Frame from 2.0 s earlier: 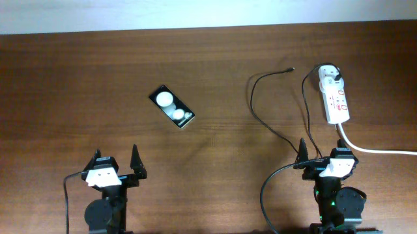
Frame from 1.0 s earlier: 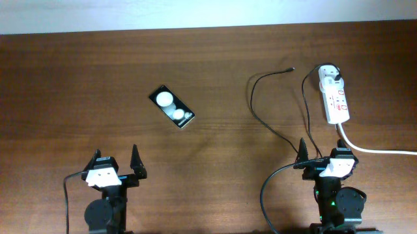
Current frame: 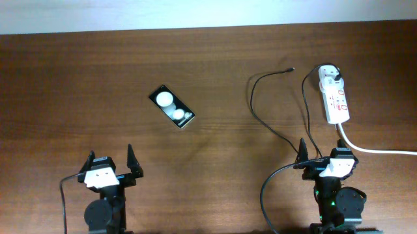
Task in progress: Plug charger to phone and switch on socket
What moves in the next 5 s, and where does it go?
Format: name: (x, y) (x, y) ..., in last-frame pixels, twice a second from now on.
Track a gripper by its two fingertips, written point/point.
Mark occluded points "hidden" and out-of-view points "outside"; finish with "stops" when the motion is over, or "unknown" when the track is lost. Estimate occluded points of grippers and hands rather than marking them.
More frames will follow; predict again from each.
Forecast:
robot's left gripper: (95, 153)/(129, 146) (91, 155)/(126, 146) (92, 155)/(126, 147) (95, 154)/(130, 147) (100, 151)/(134, 147) (99, 151)/(136, 148) (98, 155)/(135, 153) (99, 150)/(136, 147) (100, 150)/(136, 147) (123, 157)/(155, 156) (124, 161)/(155, 158)

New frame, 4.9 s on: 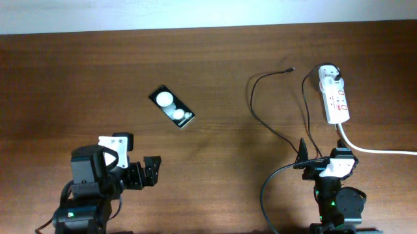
robot's left gripper: (129, 161)/(159, 160) (113, 146)/(146, 140) (126, 138)/(160, 133) (142, 134)/(174, 128) (143, 131)/(175, 124) (148, 134)/(179, 126) (149, 135)/(179, 127) (149, 135)/(179, 127) (148, 138)/(178, 130) (149, 142)/(179, 134) (151, 136)/(181, 125)

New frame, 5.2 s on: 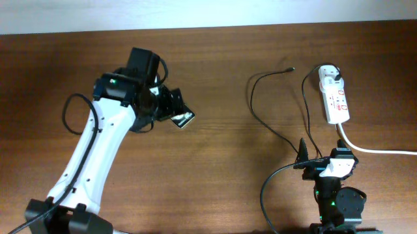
robot's left gripper: (151, 120)/(182, 109) (145, 112)/(177, 100) (149, 116)/(180, 104) (156, 106)/(184, 91) (150, 111)/(177, 99) (147, 111)/(174, 100) (147, 119)/(172, 105) (151, 115)/(176, 101) (161, 113)/(183, 97) (163, 115)/(183, 102) (163, 118)/(180, 108)

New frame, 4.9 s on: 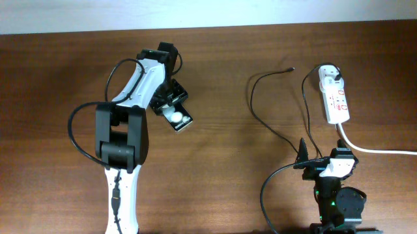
black smartphone: (171, 109) (170, 102) (169, 95) (166, 82) (166, 81) (172, 83) (184, 94) (194, 105) (198, 101) (197, 97) (193, 95)
robot's left gripper: (164, 116)/(181, 106) (158, 107)/(178, 98) (160, 100)/(180, 91) (155, 83)/(178, 73) (154, 81)/(178, 72) (162, 81)/(185, 71) (176, 105)/(197, 93) (190, 111)/(208, 95) (193, 108)/(211, 91) (193, 103)/(211, 87) (186, 96)/(206, 82)

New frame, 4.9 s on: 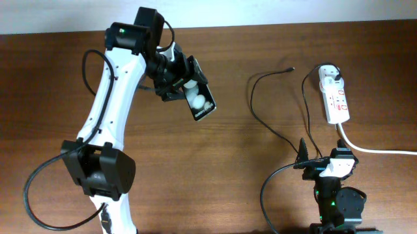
black smartphone: (194, 92) (190, 110) (189, 122) (194, 124) (197, 125) (198, 125) (198, 125) (199, 125) (203, 120) (207, 116) (207, 114)
robot's left gripper: (187, 96)/(207, 82) (182, 111)/(202, 99) (181, 127)/(202, 115) (187, 132)/(207, 119) (191, 132)/(211, 119) (192, 132)/(211, 118) (192, 132)/(212, 118) (193, 132)/(213, 118) (199, 128)/(217, 113) (201, 123)/(219, 107) (202, 122)/(220, 106)
robot's right gripper: (303, 140)/(338, 141) (303, 140)/(338, 141) (303, 140)/(338, 141) (303, 140)/(338, 141) (303, 140)/(338, 141) (303, 140)/(338, 141) (303, 140)/(338, 141) (303, 140)/(338, 141) (295, 140)/(326, 140) (274, 153)/(283, 149) (269, 139)/(282, 148)

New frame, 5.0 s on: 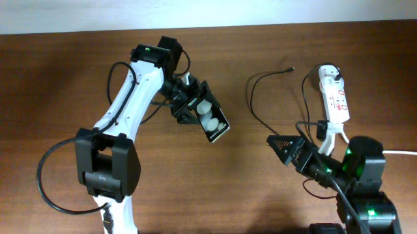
black smartphone: (207, 114) (209, 109) (209, 109) (210, 110) (211, 111) (218, 118) (219, 125) (218, 129) (220, 133) (220, 138) (220, 138)
robot's left gripper: (202, 122)/(220, 106) (204, 116)/(220, 99) (204, 116)/(220, 99) (205, 116)/(221, 99) (206, 117)/(222, 98) (178, 120)/(199, 95) (125, 127)/(158, 114) (127, 173)/(154, 156) (170, 160)/(181, 135) (187, 145)/(199, 130) (180, 143)/(197, 132)
robot's right gripper: (269, 139)/(282, 148) (241, 139)/(260, 147) (226, 138)/(249, 145) (215, 119)/(237, 126) (217, 118)/(219, 118) (224, 128)/(225, 128) (223, 131)/(223, 131) (217, 138)/(217, 138) (225, 139)/(226, 139) (225, 144)/(226, 144) (225, 143)/(226, 144)

